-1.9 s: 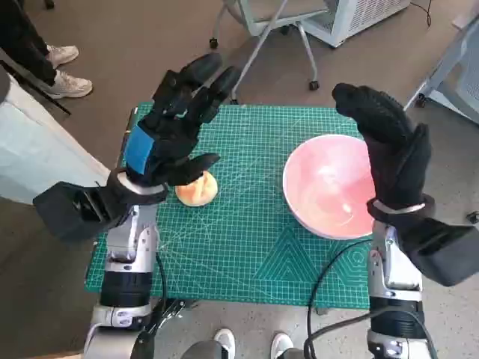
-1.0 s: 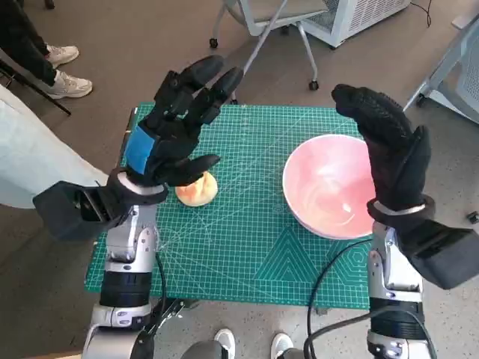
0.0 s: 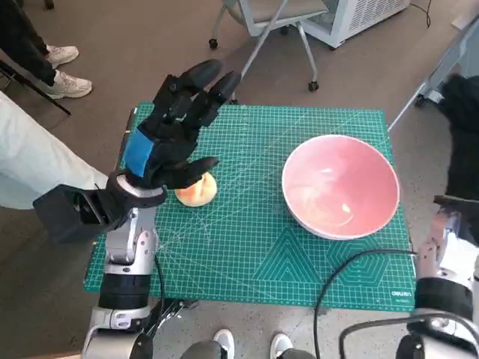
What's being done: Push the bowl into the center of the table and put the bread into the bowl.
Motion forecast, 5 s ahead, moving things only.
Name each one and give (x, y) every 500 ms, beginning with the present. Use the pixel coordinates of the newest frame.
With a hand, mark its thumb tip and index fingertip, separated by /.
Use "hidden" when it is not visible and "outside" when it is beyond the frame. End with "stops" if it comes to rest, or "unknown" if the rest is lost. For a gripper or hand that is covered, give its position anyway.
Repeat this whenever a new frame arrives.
pink bowl: (341, 187) (341, 187) (341, 187) (328, 184) (311, 180) (291, 180) (276, 180) stops
left robot hand: (217, 160)/(239, 75) (217, 160)/(236, 75) (216, 160)/(234, 76) (211, 163)/(228, 80) (205, 167)/(221, 85) (201, 169)/(215, 87) (199, 169)/(213, 88) (199, 169)/(212, 89) (201, 167)/(214, 87) (209, 161)/(221, 80) (218, 162)/(231, 76)
right robot hand: (478, 120)/(451, 81) (474, 135)/(442, 108) (469, 150)/(434, 134) (445, 148)/(409, 136) (415, 142)/(380, 132) (394, 130)/(358, 121) (379, 123)/(342, 115) (377, 120)/(341, 114) (379, 94)/(337, 83) (387, 93)/(321, 68) (380, 111)/(307, 78)

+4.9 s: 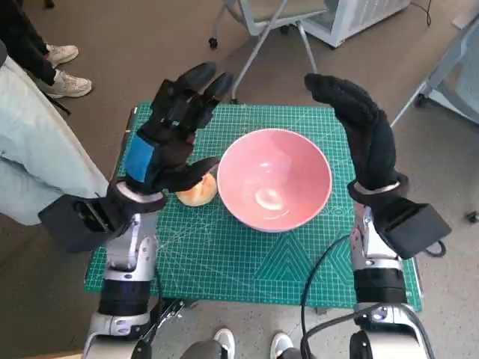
left robot hand: (218, 160)/(230, 76) (219, 168)/(235, 79) (147, 168)/(164, 78) (104, 183)/(93, 96) (104, 205)/(110, 125) (110, 217)/(138, 158) (111, 223)/(155, 181) (106, 229)/(156, 192) (102, 234)/(153, 200) (103, 243)/(156, 212) (115, 247)/(164, 219)
right robot hand: (382, 111)/(308, 78) (375, 111)/(303, 79) (370, 111)/(300, 79) (375, 113)/(304, 81) (373, 111)/(302, 81) (372, 110)/(300, 82) (374, 109)/(302, 81) stops

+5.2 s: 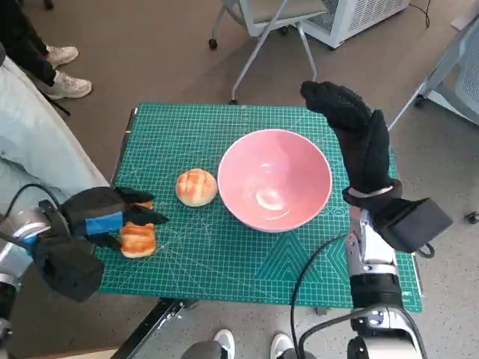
long bread roll: (137, 227) (140, 233) (144, 238) (144, 243) stops
left robot hand: (121, 248)/(168, 220) (125, 246)/(164, 227) (130, 244)/(160, 235) (135, 230)/(158, 225) (140, 203)/(159, 202) (133, 208)/(164, 196) (119, 234)/(171, 201) (110, 254)/(176, 206) (109, 267)/(176, 209) (113, 267)/(178, 216) (118, 267)/(180, 224)
right robot hand: (378, 111)/(306, 85) (379, 111)/(307, 85) (380, 112)/(307, 86) (382, 113)/(309, 86) (387, 115)/(312, 87) (392, 117)/(317, 88) (397, 120)/(323, 91) (400, 121)/(326, 93) stops

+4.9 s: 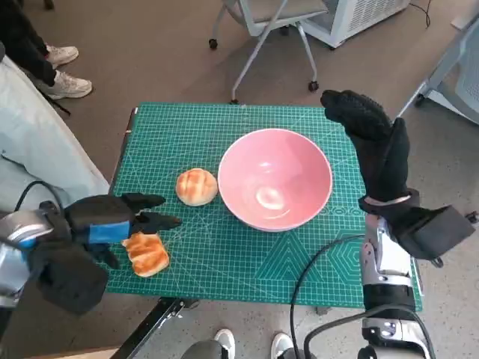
long bread roll: (144, 246) (143, 247) (143, 248) (143, 248) (142, 225) (147, 197) (179, 152) (238, 142) (269, 147) (270, 155) (273, 174)
left robot hand: (117, 267)/(180, 222) (122, 267)/(177, 233) (128, 268)/(173, 244) (133, 268)/(170, 254) (132, 244)/(170, 226) (138, 217)/(177, 195) (166, 172)/(212, 150) (224, 161)/(271, 144) (256, 166)/(300, 152) (256, 168)/(302, 157) (246, 166)/(308, 142)
right robot hand: (400, 119)/(326, 93) (399, 120)/(326, 94) (399, 121)/(326, 95) (399, 122)/(326, 96) (400, 122)/(327, 97) (401, 123)/(328, 97) (402, 124)/(330, 97) (405, 126)/(332, 98) (413, 129)/(339, 99) (424, 132)/(348, 100) (424, 132)/(348, 100)

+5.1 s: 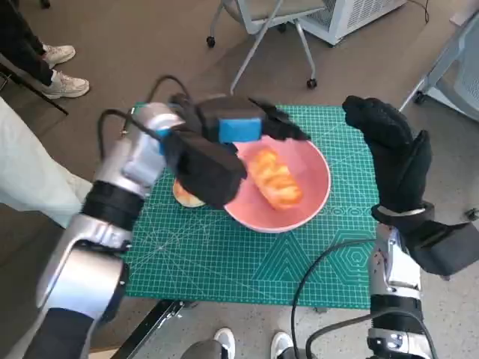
left robot hand: (243, 166)/(309, 138) (201, 166)/(266, 108) (194, 169)/(248, 105) (187, 171)/(230, 102) (194, 187)/(232, 123) (189, 200)/(227, 143) (185, 202)/(221, 147) (182, 205)/(214, 150) (180, 211)/(212, 158) (179, 217)/(210, 165) (181, 215)/(212, 175)
right robot hand: (424, 132)/(348, 99) (424, 133)/(349, 100) (422, 131)/(342, 98) (420, 128)/(334, 96) (418, 128)/(332, 97) (423, 128)/(337, 97) stops

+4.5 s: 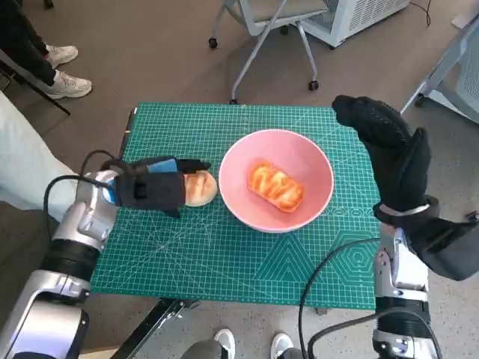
round bread bun: (197, 187) (196, 190) (196, 194) (187, 190) (183, 168) (201, 141) (249, 149) (263, 171) (264, 193) (263, 203) (263, 203)
left robot hand: (179, 217)/(210, 165) (181, 215)/(212, 175) (183, 214)/(214, 184) (174, 207)/(204, 182) (175, 186)/(202, 159) (191, 161)/(221, 130) (233, 164)/(270, 137) (247, 183)/(289, 154) (253, 193)/(303, 154) (251, 197)/(300, 142) (252, 175)/(274, 85)

